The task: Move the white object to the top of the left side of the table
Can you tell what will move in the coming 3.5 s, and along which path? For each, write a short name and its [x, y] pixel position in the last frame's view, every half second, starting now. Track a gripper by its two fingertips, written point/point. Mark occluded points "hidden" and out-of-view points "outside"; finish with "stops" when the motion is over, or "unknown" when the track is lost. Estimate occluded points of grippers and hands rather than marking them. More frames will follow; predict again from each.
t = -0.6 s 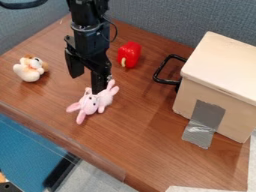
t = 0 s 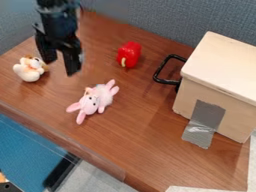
white plush dog: [31, 69] [31, 69] [31, 70] [31, 64] [26, 52] [51, 23] [67, 26] [62, 37]
black robot gripper: [50, 61]/[73, 74] [27, 62]/[50, 72] [3, 63]/[27, 70] [8, 64]/[27, 70] [12, 56]/[22, 58] [39, 27]/[48, 28] [56, 28]/[64, 30] [48, 38]/[65, 43]

